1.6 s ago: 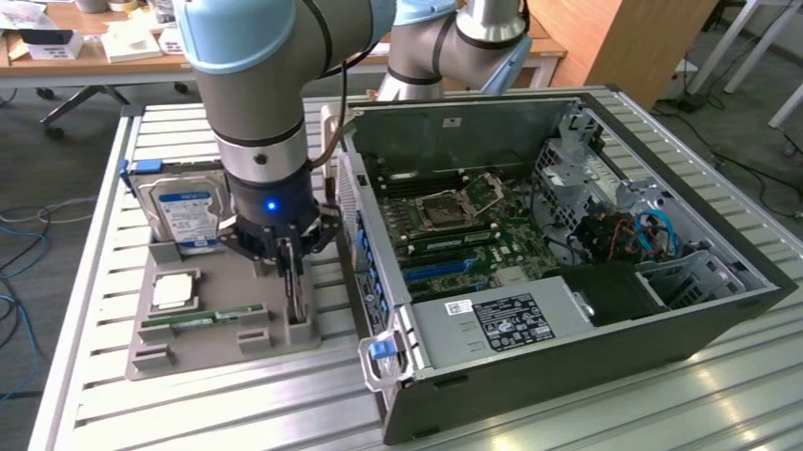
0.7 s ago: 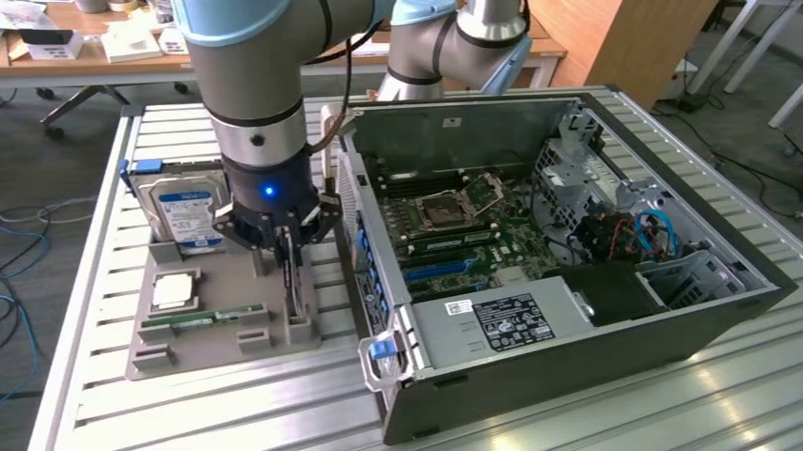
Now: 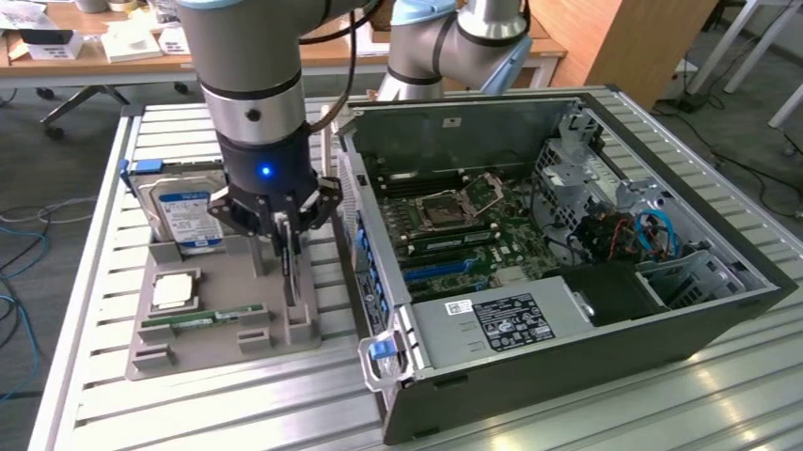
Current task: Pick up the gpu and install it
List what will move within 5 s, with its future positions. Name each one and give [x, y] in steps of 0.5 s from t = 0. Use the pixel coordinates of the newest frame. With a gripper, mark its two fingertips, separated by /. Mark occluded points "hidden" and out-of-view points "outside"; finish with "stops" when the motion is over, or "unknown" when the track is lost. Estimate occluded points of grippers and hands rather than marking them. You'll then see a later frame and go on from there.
graphics card: [289, 259] [286, 248] [284, 236] [282, 223] [280, 208] [278, 192] [276, 177] [272, 155] [271, 146] [279, 143] [292, 142]
gripper: [297, 249]/[283, 251] [296, 239]/[281, 240] [294, 226]/[279, 228] [292, 212]/[277, 213] [291, 196]/[274, 198] [288, 180]/[271, 181] [286, 162]/[268, 163] [284, 143]/[265, 144] [282, 129]/[263, 130] [284, 128]/[265, 130] [299, 127]/[281, 129]

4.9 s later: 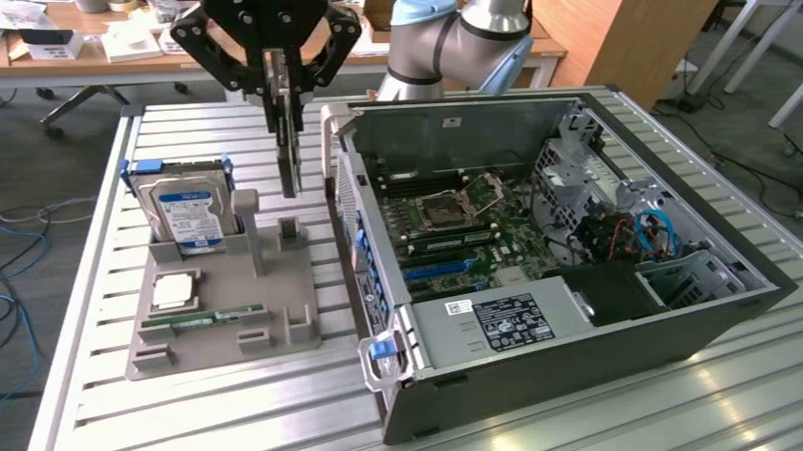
graphics card: [287, 143] [309, 141] [331, 139] [356, 137] [374, 135] [390, 133] [402, 132] [414, 131] [433, 129] [450, 127] [452, 127]
gripper: [295, 128]/[277, 129] [316, 126]/[298, 127] [337, 124]/[319, 125] [356, 123]/[339, 124] [374, 121]/[357, 122] [390, 120]/[373, 121] [405, 119]/[388, 120] [418, 118]/[402, 119] [429, 117]/[413, 118] [452, 115]/[436, 116] [453, 115]/[437, 116]

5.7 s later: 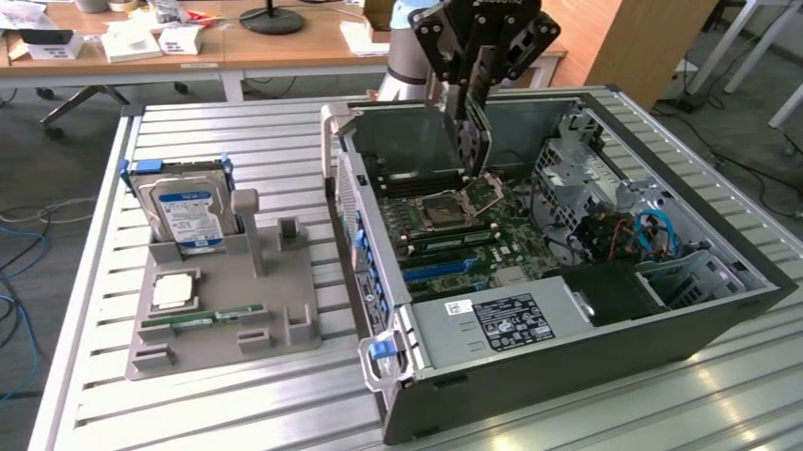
graphics card: [468, 125] [481, 123] [496, 122] [511, 120] [518, 119] [523, 119] [527, 118] [530, 118] [534, 117] [540, 116] [550, 115]
gripper: [470, 114]/[455, 115] [485, 113]/[471, 113] [500, 112]/[486, 112] [515, 111]/[501, 111] [524, 110]/[511, 110] [528, 110]/[515, 110] [529, 110]/[515, 111] [529, 110]/[516, 111] [538, 110]/[525, 110] [548, 109]/[535, 109] [560, 108]/[547, 108]

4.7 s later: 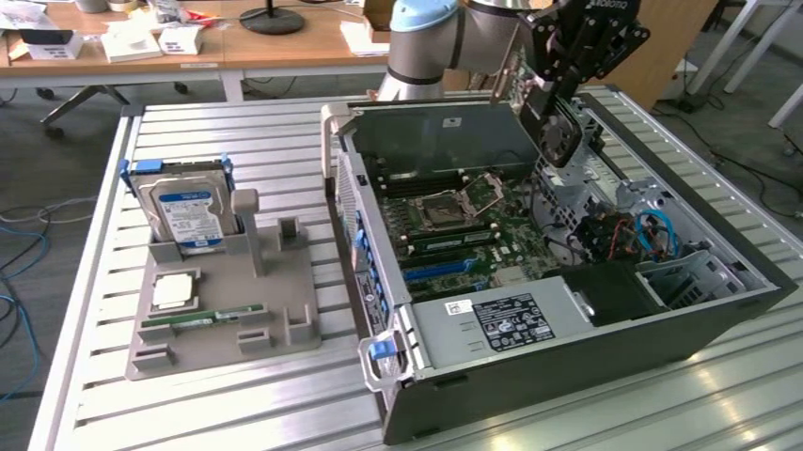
graphics card: [543, 116] [554, 115] [560, 114] [562, 114] stops
gripper: [553, 109]/[540, 109] [564, 107]/[552, 108] [573, 107]/[560, 107] [574, 107]/[562, 107] stops

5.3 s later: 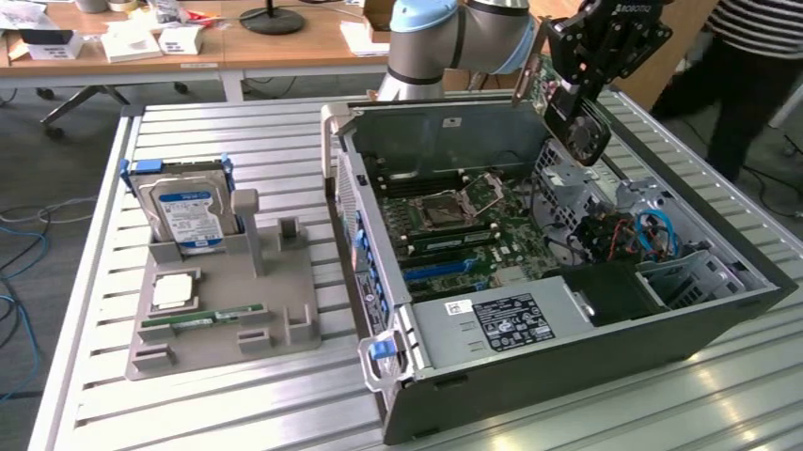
graphics card: [567, 114] [567, 114] [567, 114] [566, 114] [564, 114] [562, 114] [559, 114] [557, 114] [554, 114] stops

